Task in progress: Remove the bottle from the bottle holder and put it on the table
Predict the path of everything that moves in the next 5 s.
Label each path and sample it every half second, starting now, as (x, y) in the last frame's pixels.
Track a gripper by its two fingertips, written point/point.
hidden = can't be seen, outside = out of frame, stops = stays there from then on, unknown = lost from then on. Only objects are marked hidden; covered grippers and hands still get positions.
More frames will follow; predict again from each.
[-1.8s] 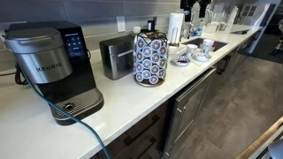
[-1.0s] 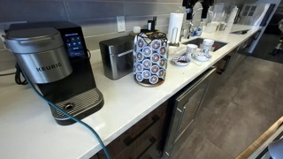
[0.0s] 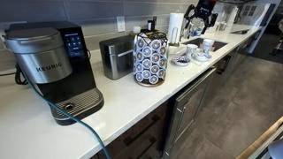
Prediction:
gripper: (202, 34)/(187, 29) (193, 39)/(179, 33) (191, 40)/(177, 33) (185, 42)/(172, 36) (177, 44)/(165, 39) (171, 44)/(159, 38) (168, 45)/(156, 40) (167, 46)/(155, 40) (165, 46)/(154, 41) (163, 46)/(155, 42) (162, 45)/(155, 42)

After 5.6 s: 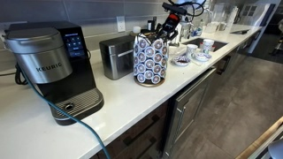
small white coffee pod: hidden hidden (165, 37) (170, 36) (172, 42) (178, 49) (181, 51) (182, 52) (183, 53) (183, 56) (184, 59)
gripper: (163, 44)/(156, 41) (164, 43)/(157, 40) (167, 43)/(160, 40) (172, 42)/(165, 40) (175, 45)/(169, 43) (183, 49)/(176, 47) (187, 53)/(179, 51) (187, 53)/(180, 51) (188, 52)/(180, 50) (188, 53)/(180, 51) (189, 56)/(181, 55)

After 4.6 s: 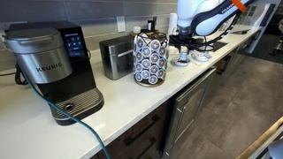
small white coffee pod: (183, 56) (184, 59) (186, 63) (188, 64) (191, 65) (192, 67) (194, 68) stops
gripper: (188, 53)/(181, 52) (189, 57)/(181, 56) (191, 61)/(183, 59) (194, 62)/(186, 61) (197, 64)/(189, 62) (199, 65)/(192, 63) (199, 65)/(192, 62) (198, 65)/(191, 63) (200, 66)/(188, 61) (200, 65)/(188, 61) (204, 63)/(190, 60)

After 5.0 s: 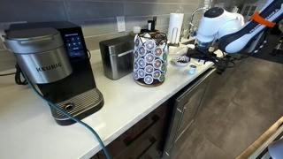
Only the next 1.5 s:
gripper: (204, 63)/(190, 60) (207, 60)/(192, 59) (212, 61)/(197, 60) (226, 55)/(210, 56)

